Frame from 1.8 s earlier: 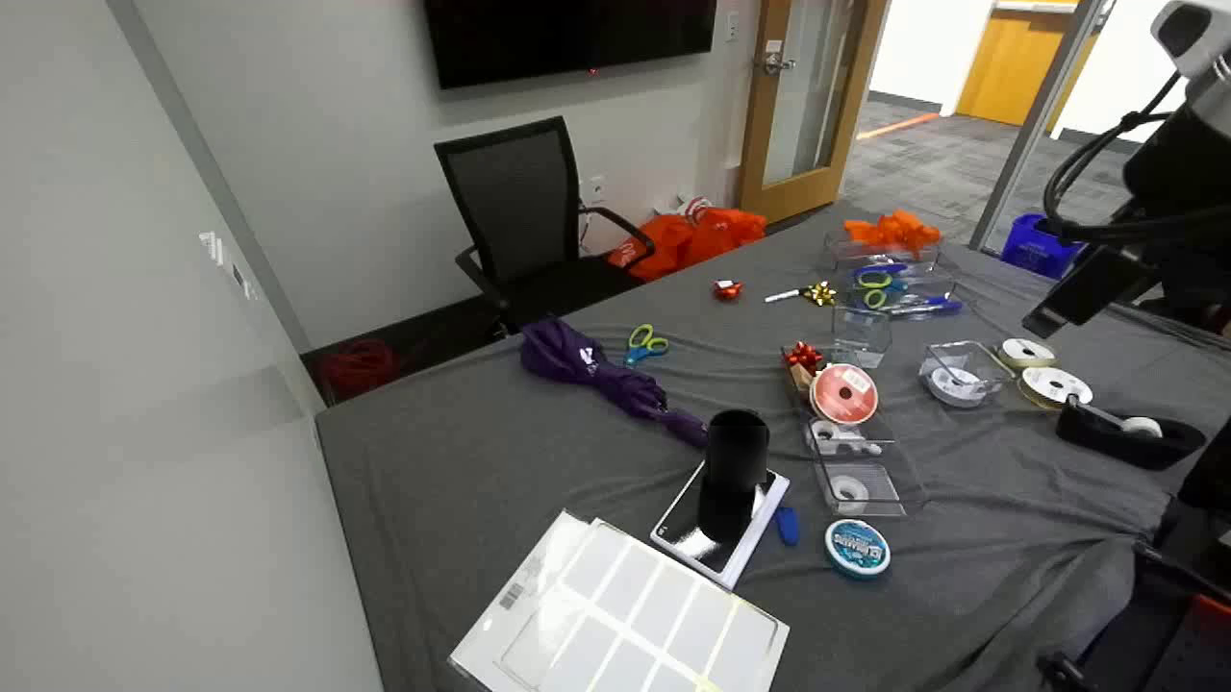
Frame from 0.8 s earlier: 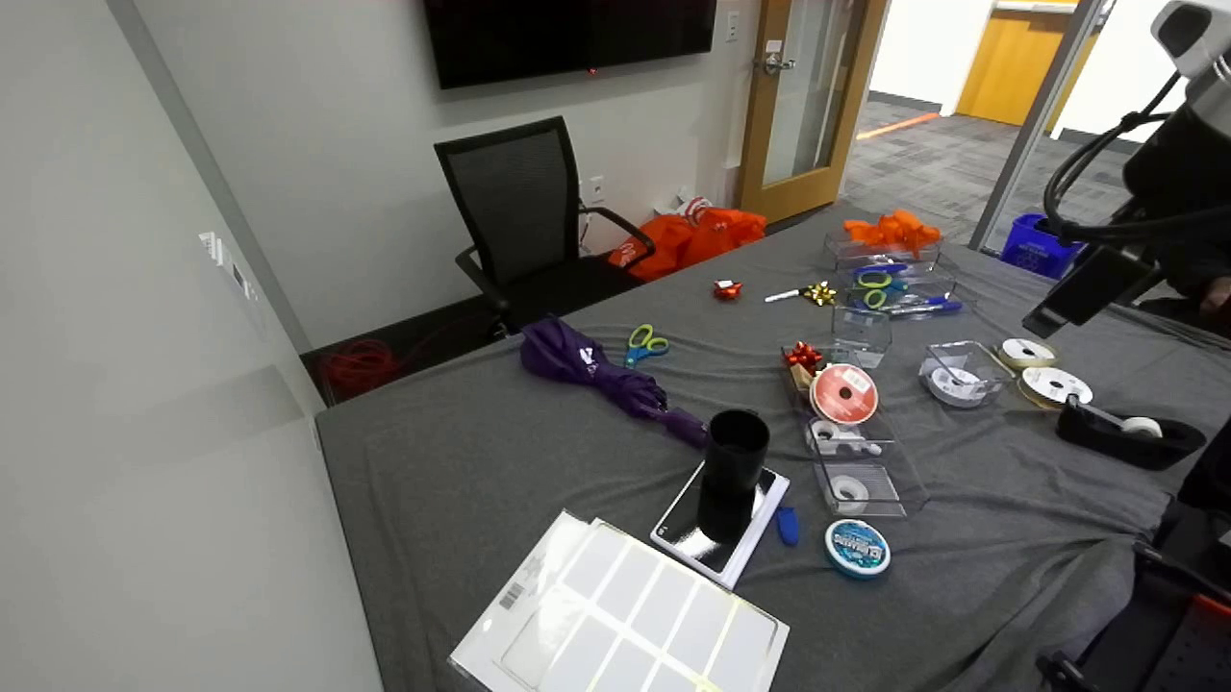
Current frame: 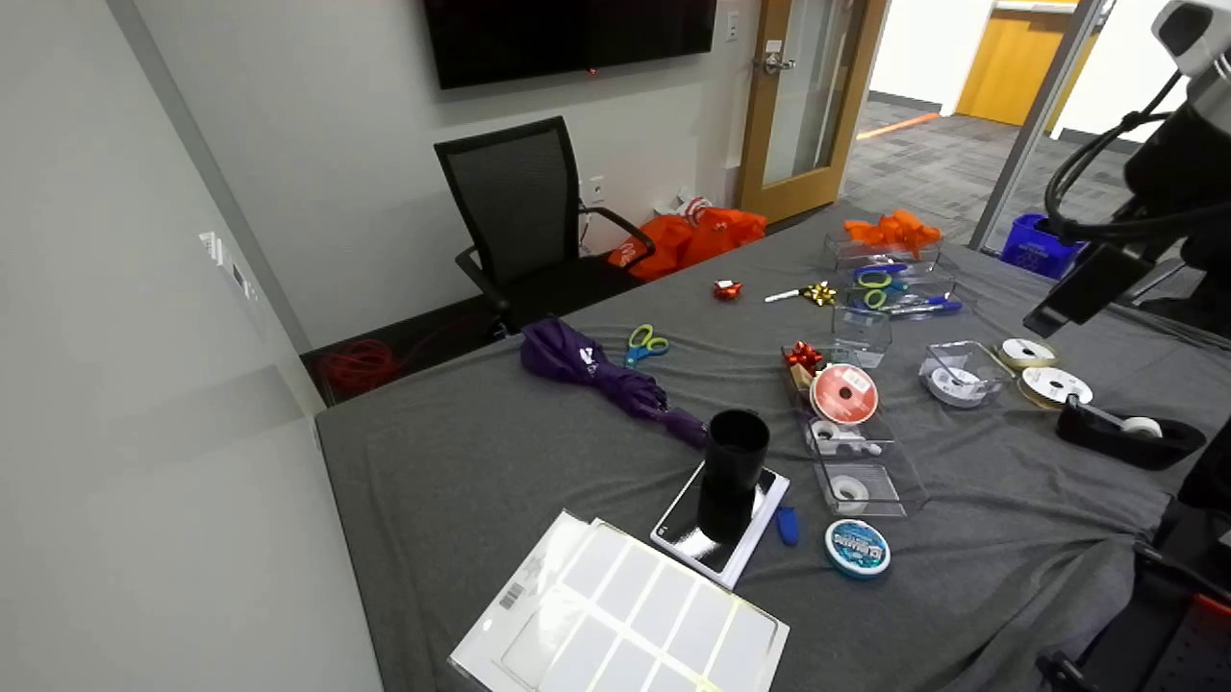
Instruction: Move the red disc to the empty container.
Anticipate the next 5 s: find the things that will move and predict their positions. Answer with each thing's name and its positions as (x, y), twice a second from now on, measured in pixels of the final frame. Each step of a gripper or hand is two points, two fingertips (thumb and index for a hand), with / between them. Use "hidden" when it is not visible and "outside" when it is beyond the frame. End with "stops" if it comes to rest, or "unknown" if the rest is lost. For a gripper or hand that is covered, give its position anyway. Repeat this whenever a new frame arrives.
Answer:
human hand: outside outside outside (1208, 244)/(1224, 255) outside (1221, 227)/(1229, 236) (1221, 245)/(1223, 258) (1220, 278)/(1211, 298) (1221, 231)/(1218, 248) (1221, 198)/(1228, 210) (1221, 213)/(1229, 224)
gripper: (1083, 261)/(1038, 319) (1080, 231)/(1046, 282) (1023, 222)/(996, 258) (951, 215)/(930, 243) (927, 208)/(907, 235) (929, 211)/(910, 238) (936, 244)/(927, 263) (915, 283)/(916, 296) (900, 289)/(905, 303) (896, 291)/(900, 304) (882, 320)/(888, 332)

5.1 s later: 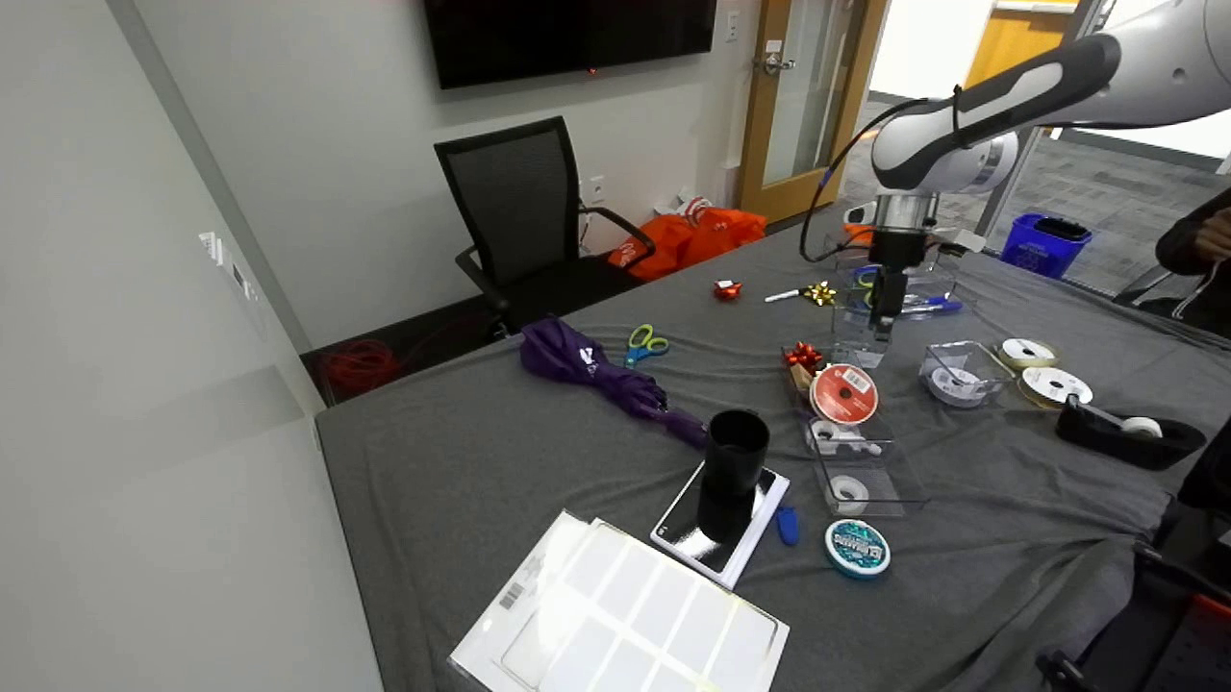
human hand: (1221, 215)/(1229, 227) (1220, 210)/(1229, 221) (1221, 243)/(1228, 255) (1221, 256)/(1227, 267) outside outside outside outside (1223, 236)/(1229, 247) (1223, 240)/(1229, 250) outside
gripper: (876, 329)/(884, 340) (853, 346)/(863, 353) (852, 353)/(864, 354) (852, 366)/(863, 366) (852, 366)/(863, 366) (852, 366)/(865, 369) (857, 366)/(872, 370) (860, 367)/(876, 371) (848, 374)/(858, 376) stops

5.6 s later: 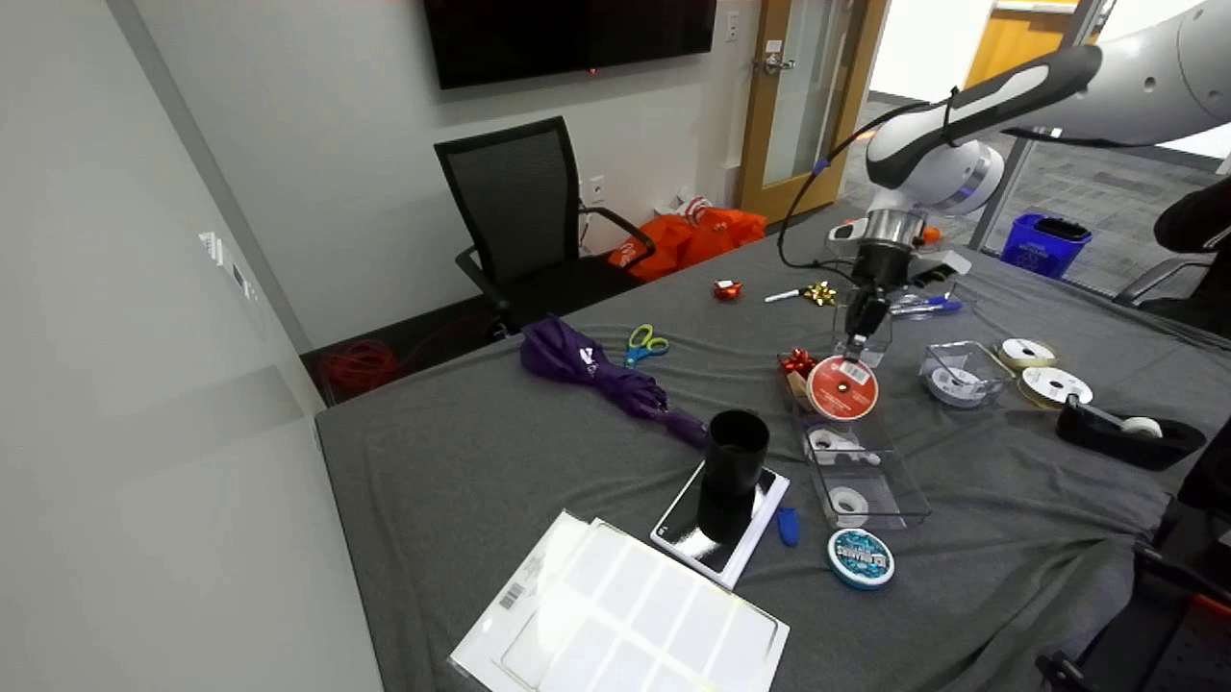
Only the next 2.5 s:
red ribbon spool: (842, 388) (860, 336) (869, 310) (873, 297) (871, 302) (863, 324)
gripper: (852, 359)/(852, 359) (866, 310)/(866, 310) (892, 256)/(892, 256) (894, 244)/(894, 244) (883, 278)/(882, 278) (877, 282)/(876, 282)

